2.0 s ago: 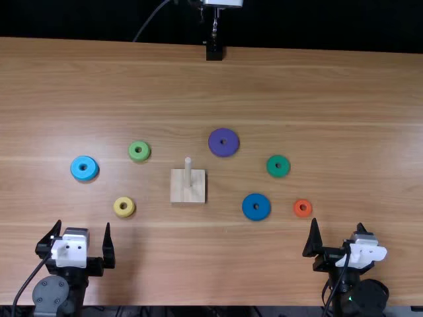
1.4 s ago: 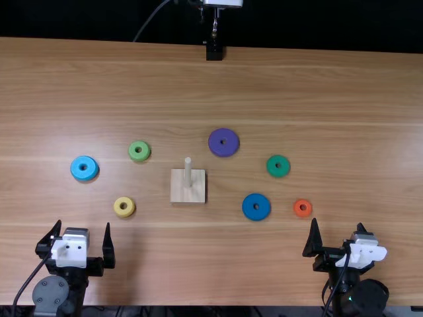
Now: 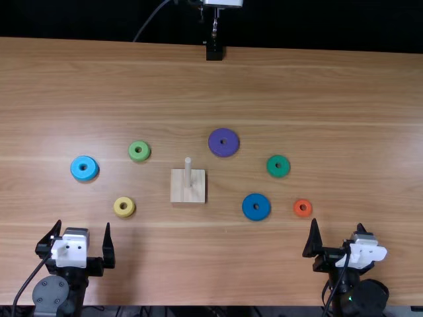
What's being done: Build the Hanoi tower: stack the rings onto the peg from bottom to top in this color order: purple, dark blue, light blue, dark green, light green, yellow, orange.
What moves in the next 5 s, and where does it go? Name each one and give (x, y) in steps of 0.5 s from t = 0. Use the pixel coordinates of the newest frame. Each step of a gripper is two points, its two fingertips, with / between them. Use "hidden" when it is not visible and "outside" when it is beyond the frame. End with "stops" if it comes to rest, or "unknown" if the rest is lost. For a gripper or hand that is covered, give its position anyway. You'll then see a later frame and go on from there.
robot's right gripper: (314, 219)/(358, 223) (317, 201)/(366, 199) (261, 175)/(305, 162) (233, 147)/(273, 138) (202, 147)/(239, 139) (200, 147)/(237, 139) (199, 148)/(235, 141) (208, 144)/(243, 139) (207, 140)/(243, 135) (207, 141)/(242, 137) (209, 142)/(240, 138)

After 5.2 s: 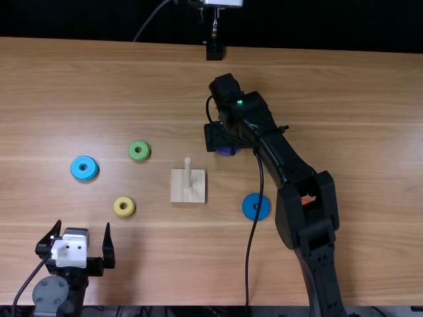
purple ring: (226, 141) (226, 144) (224, 146) (220, 147) hidden hidden hidden hidden (190, 164) (190, 175) (190, 186)
robot's right gripper: (210, 142)/(239, 139) (215, 155)/(244, 151) (204, 146)/(237, 138) (196, 155)/(231, 144) (173, 165)/(209, 149) (171, 164)/(206, 148) (166, 164)/(200, 148) (167, 165)/(201, 150) (169, 170)/(203, 154) (167, 171)/(205, 153) (153, 154)/(194, 136)

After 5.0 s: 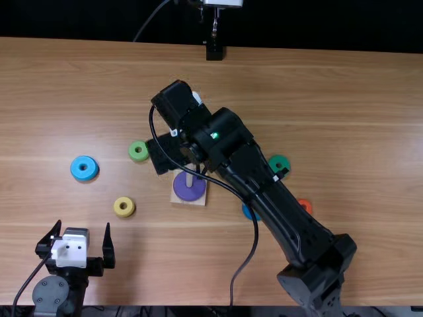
dark blue ring: (256, 207) (256, 207) (256, 207) (256, 207) (256, 207) hidden (256, 207) (256, 207) (255, 206) (253, 198) (246, 183)
robot's right gripper: (153, 154)/(194, 136) (176, 111)/(220, 99) (217, 159)/(259, 149) (240, 199)/(280, 192) (238, 210)/(277, 203) (238, 216)/(275, 209) (233, 209)/(269, 203) (230, 208)/(267, 202) (239, 206)/(265, 202) (241, 199)/(269, 193) (219, 179)/(250, 169)

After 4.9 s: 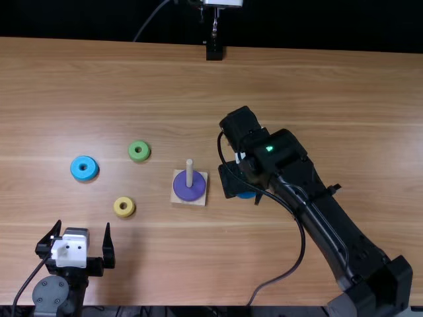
dark blue ring: (246, 183) hidden hidden hidden hidden (189, 165) (189, 165) (188, 164) (189, 164) stops
robot's right gripper: (227, 183)/(257, 175) (203, 167)/(235, 155) (179, 166)/(210, 152) (175, 165)/(205, 151) (169, 167)/(198, 152) (164, 167)/(200, 150) (160, 164)/(199, 145) (154, 152)/(196, 133) (165, 144)/(187, 134) (184, 156)/(190, 153) (187, 156)/(188, 155)

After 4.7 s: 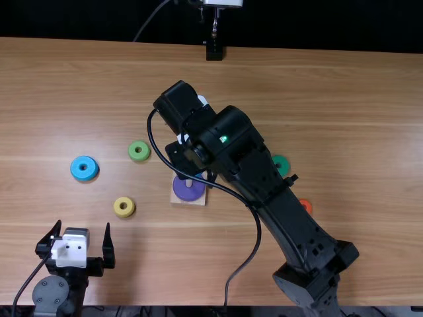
dark blue ring: (192, 163) (192, 163) (191, 163) (190, 162) (190, 163) (189, 173) (189, 183) stops
robot's right gripper: (185, 156)/(189, 154) (188, 158)/(188, 158) (182, 151)/(182, 151) (187, 154)/(187, 154) (191, 153)/(191, 153) (186, 147)/(187, 146) (180, 150)/(193, 142) (191, 123)/(224, 110) (249, 126)/(293, 119) (314, 136)/(363, 140) (327, 179)/(377, 180)

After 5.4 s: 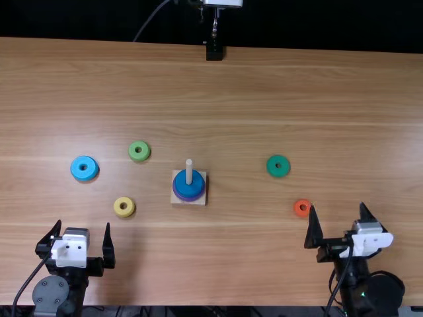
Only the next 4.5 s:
robot's left gripper: (64, 222)/(109, 225) (64, 222)/(109, 225) (64, 222)/(109, 225) (64, 222)/(109, 225) (64, 222)/(109, 225) (64, 222)/(109, 225) (63, 223)/(108, 226) (32, 201)/(87, 202) (16, 195)/(67, 188) (49, 177)/(92, 174)
robot's right gripper: (312, 206)/(360, 202) (306, 218)/(350, 215) (309, 218)/(353, 217) stops

